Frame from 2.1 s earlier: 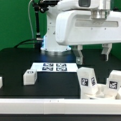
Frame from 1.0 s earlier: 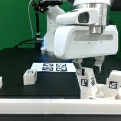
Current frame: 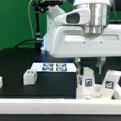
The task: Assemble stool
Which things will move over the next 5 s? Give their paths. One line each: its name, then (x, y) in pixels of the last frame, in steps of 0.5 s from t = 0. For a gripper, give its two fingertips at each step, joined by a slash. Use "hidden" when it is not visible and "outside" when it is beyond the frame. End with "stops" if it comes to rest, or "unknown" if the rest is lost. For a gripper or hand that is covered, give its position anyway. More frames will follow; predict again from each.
round white stool seat: (94, 94) (97, 94) (98, 94) stops
white tagged stool leg: (87, 83) (90, 83) (97, 84) (100, 84) (102, 85) (105, 85) (109, 85) (112, 85) stops
white tagged stool leg: (110, 85) (112, 84) (113, 81) (112, 80) (112, 79) (107, 78) (101, 77) (99, 76) (97, 77) stops
gripper: (83, 74)/(94, 74) (84, 74)/(97, 75) (91, 74)/(102, 75) (94, 74)/(102, 76) (97, 73)/(101, 76) (102, 74)/(100, 76) (109, 74)/(104, 76) (113, 74)/(107, 76) (113, 70)/(104, 74) (96, 62)/(90, 65) (95, 62)/(89, 66)

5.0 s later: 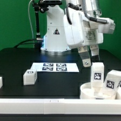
gripper: (95, 62)/(89, 66) (52, 69)/(52, 72) (51, 69)/(52, 72) (38, 68)/(42, 72) (28, 69)/(45, 73) (23, 70)/(45, 72) (15, 74)/(37, 75) (13, 74)/(34, 76) (17, 73)/(37, 73) (19, 74)/(38, 73) (20, 77)/(39, 76)

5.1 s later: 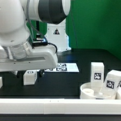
white tagged stool leg: (30, 77) (30, 77) (30, 77) (30, 77) (32, 74) (35, 70) (42, 64) (46, 61) (49, 61) (52, 64) (55, 64)
gripper: (20, 77)/(39, 76) (21, 76)/(39, 75) (20, 76)/(38, 76) (21, 77)/(39, 78) (25, 78)/(34, 78) (31, 71)/(40, 71) (39, 63)/(49, 63) (39, 64)/(49, 65) (43, 63)/(53, 63) (49, 63)/(60, 63) (50, 63)/(61, 63)

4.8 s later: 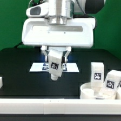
white tagged stool leg: (55, 64) (56, 62) (64, 60) (70, 65) (74, 68) (81, 70) (90, 73) (89, 74) (88, 76) stops
gripper: (50, 62)/(62, 63) (51, 59)/(62, 59) (57, 57)/(69, 57) (55, 63)/(67, 62) (67, 66)/(80, 64) (77, 69)/(89, 67) (84, 71)/(96, 68) (82, 72)/(94, 70) (81, 75)/(93, 72) (82, 76)/(94, 74) (82, 76)/(94, 74)

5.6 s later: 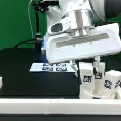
round white stool seat: (97, 93) (93, 93) (90, 93) stops
white tagged stool leg: (112, 84) (107, 84) (104, 84) stops
white tagged stool leg: (98, 76) (94, 76) (91, 76) stops
white tagged stool leg: (87, 78) (82, 78) (78, 79) stops
gripper: (81, 76)/(93, 75) (75, 76)/(87, 75) (69, 77)/(89, 75) (69, 76)/(92, 73) (67, 66)/(91, 62) (66, 68)/(90, 64) (66, 68)/(89, 62) (64, 69)/(87, 63) (69, 70)/(85, 63) (73, 71)/(81, 64) (81, 74)/(84, 66)

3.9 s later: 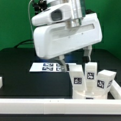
round white stool seat: (90, 93) (90, 93) (90, 93) (90, 93) (90, 93) (92, 94) (99, 95) stops
white tagged stool leg: (104, 84) (104, 84) (104, 84) (104, 84) (104, 84) (106, 85) (110, 88) (109, 88) (107, 88) (103, 88) (96, 87)
white tagged stool leg: (91, 76) (91, 76) (91, 76) (91, 76) (91, 77) (95, 77) (104, 78) (106, 78) (108, 79) (111, 80) (113, 83)
white tagged stool leg: (78, 80) (78, 80) (78, 80) (78, 80) (77, 79) (80, 79) (85, 79) (87, 78) (88, 77) (89, 76) (93, 75)
gripper: (67, 71)/(84, 63) (71, 70)/(81, 63) (82, 73)/(84, 66) (81, 73)/(83, 69) (81, 73)/(83, 69) (79, 72)/(85, 69) (81, 72)/(92, 69) (83, 72)/(95, 70) (82, 71)/(95, 70) (82, 69)/(93, 69) (84, 67)/(92, 68)

